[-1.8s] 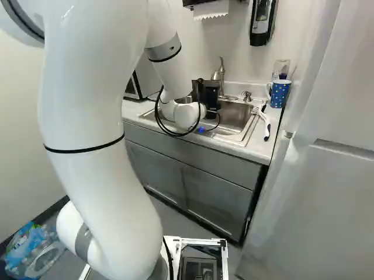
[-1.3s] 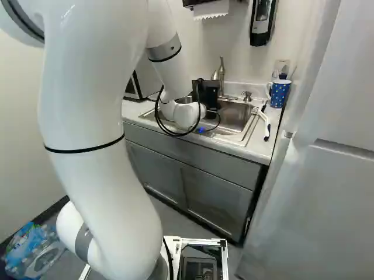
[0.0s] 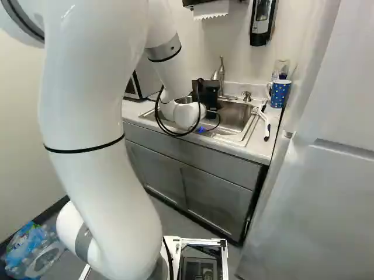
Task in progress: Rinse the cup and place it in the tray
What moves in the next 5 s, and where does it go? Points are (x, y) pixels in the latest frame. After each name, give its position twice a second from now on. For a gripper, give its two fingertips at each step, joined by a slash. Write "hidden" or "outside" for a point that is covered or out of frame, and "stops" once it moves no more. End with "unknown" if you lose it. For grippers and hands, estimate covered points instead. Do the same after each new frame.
dark blue cup: (212, 104) (212, 104) (212, 104) (212, 104) (212, 104) (212, 104) (212, 104) (212, 104) (212, 104) (210, 104) (204, 100)
robot gripper: (205, 103)/(220, 106) (205, 103)/(220, 106) (205, 103)/(220, 106) (205, 103)/(220, 106) (205, 103)/(220, 106) (205, 103)/(220, 106) (205, 103)/(220, 106) (205, 103)/(220, 106) (205, 103)/(220, 106) (203, 103)/(218, 105) (197, 99)/(212, 101)

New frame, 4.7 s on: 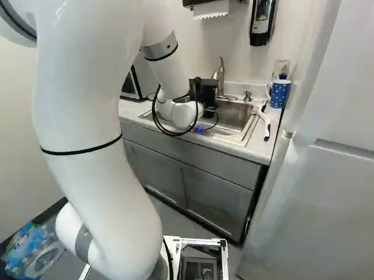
dark blue cup: (209, 103) (200, 98) (192, 93) (187, 89) (182, 85) (178, 82) stops
robot gripper: (202, 102)/(217, 104) (194, 97)/(209, 99) (186, 91)/(200, 93) (181, 87)/(196, 88) (176, 82)/(191, 84) (172, 79)/(187, 81) (170, 77)/(185, 79) (171, 75)/(184, 82) (172, 74)/(183, 84) (173, 72)/(181, 86) (175, 72)/(179, 87)

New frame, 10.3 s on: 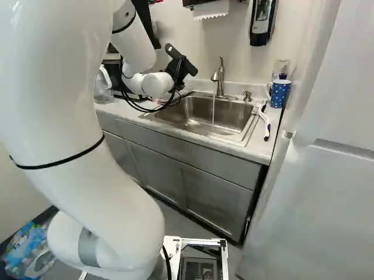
dark blue cup: (177, 79) (177, 79) (176, 80) (176, 80) (173, 79) (169, 78) (169, 80) (168, 83) (168, 85) stops
robot gripper: (172, 73)/(182, 85) (171, 74)/(183, 83) (171, 76)/(185, 80) (170, 77)/(185, 78) (167, 76)/(181, 77) (163, 75)/(177, 76) (163, 78)/(176, 79) (162, 81)/(176, 82) (162, 83)/(175, 84) (162, 85)/(176, 86) (159, 85)/(180, 86)

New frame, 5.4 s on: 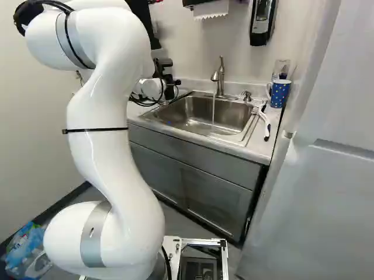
robot gripper: (159, 80)/(180, 82) (158, 75)/(179, 77) (158, 70)/(179, 72) (160, 65)/(181, 67) (165, 61)/(187, 62) (173, 56)/(194, 58) (181, 52)/(202, 53) (189, 47)/(211, 49) (197, 43)/(220, 44) (200, 44)/(223, 47) (200, 48)/(223, 51)

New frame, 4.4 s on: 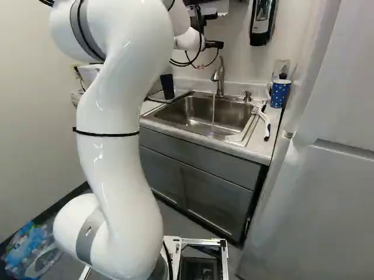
robot gripper: (200, 44)/(223, 46) (200, 47)/(223, 50) (200, 51)/(223, 54) (199, 54)/(223, 58) (200, 58)/(225, 62) (201, 63)/(228, 68) (199, 73)/(228, 78) (193, 91)/(222, 95) (191, 97)/(220, 101) stops

